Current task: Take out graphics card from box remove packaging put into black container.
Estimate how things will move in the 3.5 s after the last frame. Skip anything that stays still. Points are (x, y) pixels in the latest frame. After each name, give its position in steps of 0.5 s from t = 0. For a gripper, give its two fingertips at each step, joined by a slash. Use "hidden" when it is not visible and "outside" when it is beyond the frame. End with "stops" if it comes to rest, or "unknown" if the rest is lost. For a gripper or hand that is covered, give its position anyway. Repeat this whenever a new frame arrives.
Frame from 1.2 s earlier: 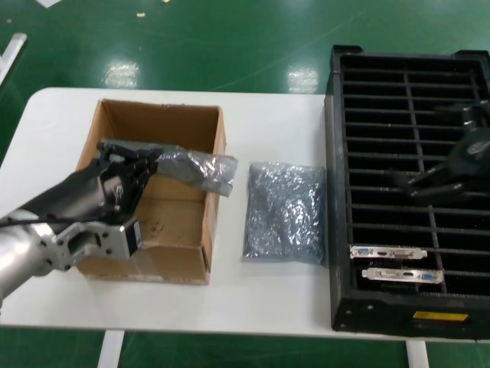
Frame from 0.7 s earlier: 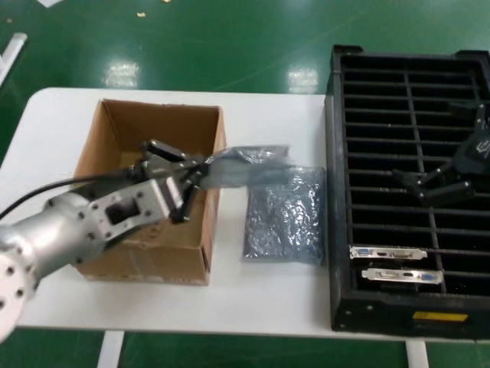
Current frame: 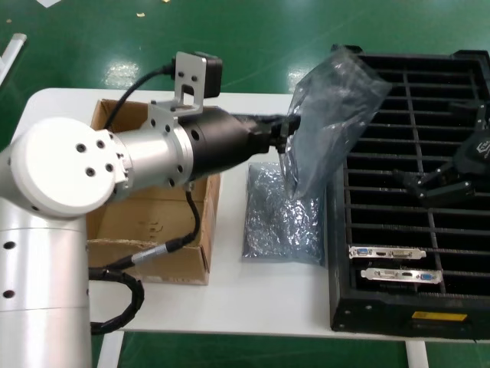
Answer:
crumpled translucent anti-static bag: (331, 120) (289, 157) (272, 196) (263, 204) stops
flat gray anti-static bag: (285, 213) (285, 213) (283, 242) stops
robot's left gripper: (290, 122)/(294, 123) (257, 160)/(261, 160) (240, 181)/(250, 180) (209, 101)/(237, 103) (121, 43)/(185, 76) (137, 68)/(212, 108) (138, 98)/(216, 134) (121, 134)/(201, 161)
robot's right gripper: (396, 175)/(449, 111) (396, 175)/(449, 111) (396, 175)/(449, 111) (396, 175)/(449, 111) (390, 175)/(444, 113) (374, 176)/(435, 120) (372, 180)/(440, 134) (383, 190)/(460, 158)

